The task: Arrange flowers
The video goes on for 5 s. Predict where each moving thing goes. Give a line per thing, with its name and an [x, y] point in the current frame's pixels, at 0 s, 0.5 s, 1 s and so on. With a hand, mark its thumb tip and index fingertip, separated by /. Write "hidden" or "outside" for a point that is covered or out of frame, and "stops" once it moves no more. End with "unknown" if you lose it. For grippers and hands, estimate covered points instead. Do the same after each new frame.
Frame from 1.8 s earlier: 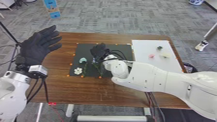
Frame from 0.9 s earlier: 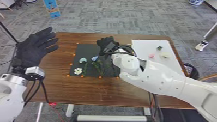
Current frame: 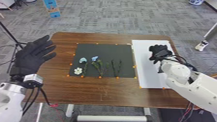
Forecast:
pink flower: [152, 56] [152, 57] [144, 56] [125, 52] [101, 59] [102, 57] [103, 57] [104, 59] [105, 60] stops
left hand: [55, 54]/[55, 46] [55, 56]/[55, 49] [54, 57]/[54, 49] [51, 54]/[51, 47] [55, 46]/[55, 39] [57, 45]/[57, 37] [59, 44]/[59, 37] [59, 44]/[59, 36] [59, 45]/[59, 37] [57, 48]/[57, 40] [56, 55]/[56, 47]
right hand: [151, 59]/[150, 50] [152, 61]/[151, 54] [145, 59]/[144, 53] [127, 54]/[125, 48] [103, 61]/[101, 55] [104, 60]/[101, 54] [104, 60]/[102, 53] [105, 60]/[103, 53] [107, 59]/[105, 49] [118, 54]/[119, 39] [159, 53]/[165, 37]

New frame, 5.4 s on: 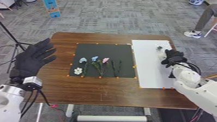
large cream flower: [165, 55] [161, 55] [135, 52] [114, 49] [115, 55] [114, 60] stops
left hand: [56, 57]/[56, 49] [52, 58]/[52, 50] [51, 57]/[51, 49] [53, 56]/[52, 48] [53, 55]/[53, 47] [54, 55]/[54, 47] [55, 55]/[54, 48] [54, 56]/[54, 49] [47, 56]/[46, 48] [43, 56]/[41, 47] [43, 56]/[41, 48]
right hand: [162, 63]/[166, 51] [158, 57]/[159, 51] [136, 54]/[135, 48] [116, 52]/[114, 45] [117, 57]/[114, 51] [116, 62]/[113, 55] [116, 62]/[114, 53] [116, 55]/[113, 46] [119, 58]/[112, 53] [120, 65]/[112, 62] [119, 68]/[112, 65]

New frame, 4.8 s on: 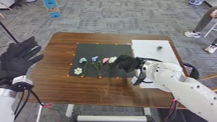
left hand: [43, 56]/[41, 47] [44, 56]/[42, 48] [44, 57]/[42, 48] [45, 57]/[43, 48] [45, 57]/[43, 48] [45, 57]/[43, 48] [45, 57]/[43, 49] [45, 58]/[43, 49] [45, 58]/[44, 49] stops
right hand: [119, 67]/[113, 65] [118, 69]/[112, 66] [117, 74]/[110, 75] [118, 74]/[112, 75] [120, 74]/[114, 75] [122, 74]/[117, 75] [128, 64]/[126, 62] [134, 55]/[135, 49] [143, 48]/[146, 38] [153, 51]/[156, 41] [155, 52]/[157, 45]

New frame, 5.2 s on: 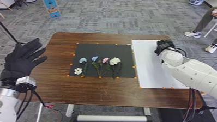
dark gray-green flower: hidden hidden [151, 54] [136, 62] [131, 67] [127, 69] stops
left hand: [47, 57]/[46, 49] [47, 57]/[46, 49] [47, 58]/[46, 49] [47, 58]/[46, 49] [47, 58]/[46, 49] [48, 57]/[47, 49] [48, 57]/[47, 49] [48, 57]/[47, 49] [50, 59]/[48, 50] [54, 62]/[52, 53] [60, 64]/[58, 56]
right hand: [155, 52]/[158, 46] [156, 52]/[158, 46] [151, 55]/[151, 50] [137, 63]/[137, 58] [131, 68]/[131, 62] [127, 71]/[127, 65] [126, 72]/[126, 64] [130, 66]/[132, 55] [151, 49]/[154, 39] [161, 61]/[164, 53] [149, 66]/[151, 59]

